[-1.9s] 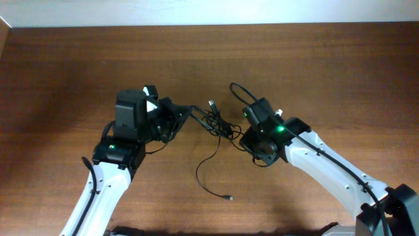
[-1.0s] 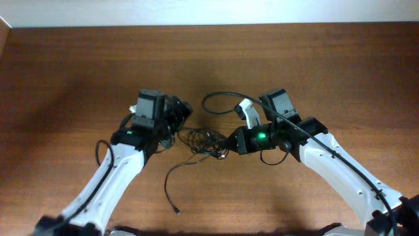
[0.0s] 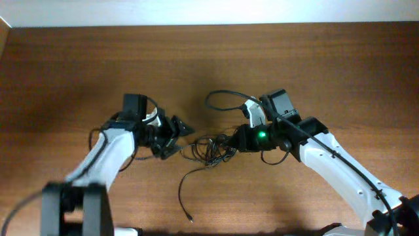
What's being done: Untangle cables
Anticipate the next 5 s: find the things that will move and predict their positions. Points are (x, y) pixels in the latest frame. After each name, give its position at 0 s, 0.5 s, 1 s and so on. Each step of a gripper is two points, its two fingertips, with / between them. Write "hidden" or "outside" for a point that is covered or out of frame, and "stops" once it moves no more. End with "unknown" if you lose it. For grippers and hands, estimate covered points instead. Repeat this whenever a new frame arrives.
tangled black cables: (207, 153) (208, 153) (209, 137) (189, 113) (195, 113) (187, 119) (174, 142) (172, 141) (177, 132) (196, 119) (213, 137)
robot's left gripper: (181, 146)/(193, 130) (202, 166)/(210, 150) (197, 133)/(197, 133) (181, 106)/(181, 106) (187, 108)/(187, 108) (179, 112)/(181, 111) (163, 141)/(177, 116) (179, 166)/(176, 143) (180, 145)/(180, 145) (175, 113)/(175, 113) (201, 126)/(201, 126)
robot's right gripper: (229, 143)/(230, 143) (230, 141)/(230, 142) (236, 155)/(236, 155) (233, 155)/(246, 154) (214, 155)/(223, 153) (212, 158)/(222, 156) (213, 156)/(225, 155) (215, 157)/(230, 156) (217, 157)/(233, 157) (221, 154)/(238, 152) (232, 132)/(238, 124)

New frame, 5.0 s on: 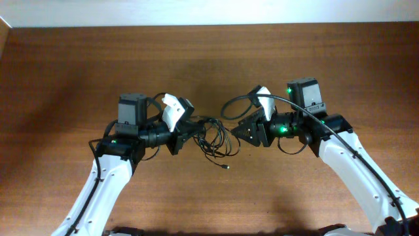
tangled black cables: (213, 137) (213, 139) (217, 138) (214, 141) (215, 145) (212, 144) (209, 143) (211, 144) (215, 144) (215, 130) (216, 124)
robot's left gripper: (201, 126)/(201, 126) (202, 128)/(202, 128) (201, 129)/(201, 129) (192, 133)/(192, 133) (205, 137)/(205, 137) (201, 130)/(201, 130) (199, 129)/(199, 129) (198, 128)/(198, 128) (197, 130)/(197, 130) (197, 117)/(197, 117) (197, 113)/(197, 113)
robot's right gripper: (232, 132)/(238, 124) (216, 138)/(219, 128) (223, 123)/(223, 122) (265, 93)/(265, 93) (239, 123)/(247, 119) (229, 134)/(232, 130) (225, 135)/(227, 129) (233, 124)/(233, 124) (294, 130)/(294, 130) (258, 131)/(271, 130) (230, 109)/(243, 110)

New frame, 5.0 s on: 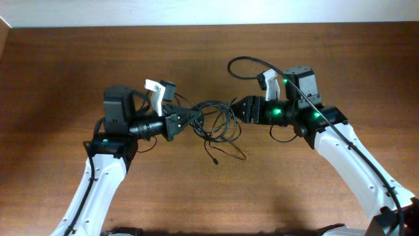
tangled black cables: (216, 124) (210, 119) (212, 120) (210, 116) (205, 113) (203, 114) (199, 115) (192, 114) (187, 116) (190, 125) (189, 127)
robot's left gripper: (197, 113)/(197, 113) (188, 108)/(188, 108) (193, 112)/(193, 112) (187, 103)/(187, 103) (187, 105)/(187, 105) (190, 108)/(190, 108) (178, 105)/(178, 105) (167, 100)/(167, 100) (165, 115)/(165, 115) (152, 145)/(176, 127) (194, 122)/(211, 123)
robot's right gripper: (230, 109)/(243, 110) (235, 111)/(247, 112) (231, 106)/(242, 106) (229, 115)/(246, 114) (228, 104)/(243, 101) (213, 109)/(225, 106) (284, 100)/(284, 100) (339, 114)/(339, 114) (275, 124)/(293, 124) stops

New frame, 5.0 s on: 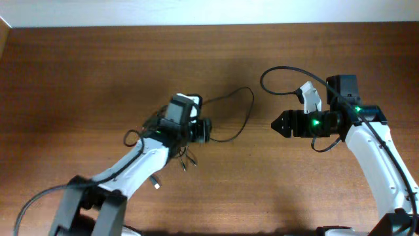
tangled black cables: (189, 127) (189, 127) (182, 111) (198, 108) (214, 106) (175, 100) (190, 107) (205, 113) (180, 115) (208, 109) (208, 109)
robot's left gripper: (194, 122)/(211, 123) (195, 131)/(198, 131) (192, 95)/(192, 95) (213, 95)/(213, 95) (215, 98)/(215, 98) (173, 94)/(173, 94) (195, 110)/(195, 110) (203, 110)/(203, 110) (152, 109)/(152, 109) (197, 109)/(197, 109) (198, 112)/(198, 112)
robot's right gripper: (273, 125)/(291, 126) (273, 126)/(291, 127) (252, 131)/(264, 133) (215, 115)/(224, 116) (215, 124)/(215, 125) (281, 126)/(281, 126) (227, 112)/(236, 110) (204, 113)/(205, 113) (254, 113)/(254, 113) (210, 125)/(231, 113) (230, 108)/(230, 108)

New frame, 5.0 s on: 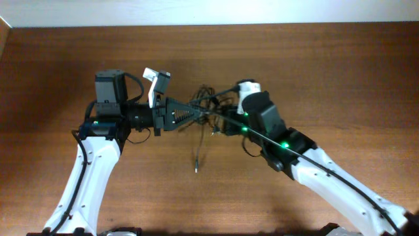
tangled black cables: (208, 109) (192, 120) (209, 116) (213, 129) (210, 128) (212, 127) (215, 118) (216, 101) (217, 84) (216, 89) (213, 98)
robot's left gripper: (198, 112)/(198, 112) (156, 111)/(156, 111) (187, 101)/(187, 101) (199, 109)/(199, 109) (198, 98)/(198, 98) (202, 93)/(202, 93) (205, 95)/(205, 95) (210, 100)/(210, 100) (181, 73)/(181, 73) (207, 94)/(207, 94) (198, 76)/(198, 76)
robot's right gripper: (230, 108)/(230, 108) (330, 121)/(330, 121) (310, 114)/(328, 124) (230, 119)/(248, 115) (226, 130)/(250, 116) (228, 111)/(259, 105) (246, 90)/(247, 90) (227, 105)/(227, 104) (285, 84)/(293, 83) (242, 100)/(273, 95) (249, 115)/(282, 116)

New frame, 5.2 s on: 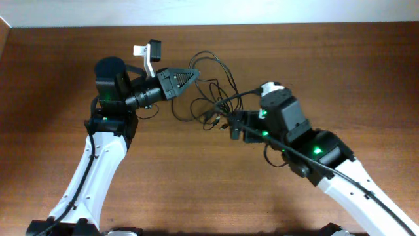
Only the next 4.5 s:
tangled black cables: (211, 96) (208, 94) (230, 100) (229, 98) (227, 96) (226, 94) (207, 118) (204, 133) (211, 143) (215, 151)
robot's left gripper: (197, 74)/(197, 74) (197, 73)/(197, 73) (176, 92)/(196, 80) (198, 121)/(217, 112) (220, 101)/(244, 103) (206, 94)/(226, 87) (128, 106)/(136, 91) (154, 100)/(166, 95) (146, 170)/(168, 148) (177, 154)/(182, 123)
robot's right gripper: (229, 116)/(261, 116) (235, 94)/(251, 96) (247, 90)/(247, 90) (247, 84)/(247, 84) (240, 90)/(240, 90) (254, 99)/(254, 99) (325, 89)/(325, 89) (294, 101)/(309, 104) (233, 123)/(260, 117) (230, 131)/(254, 125)

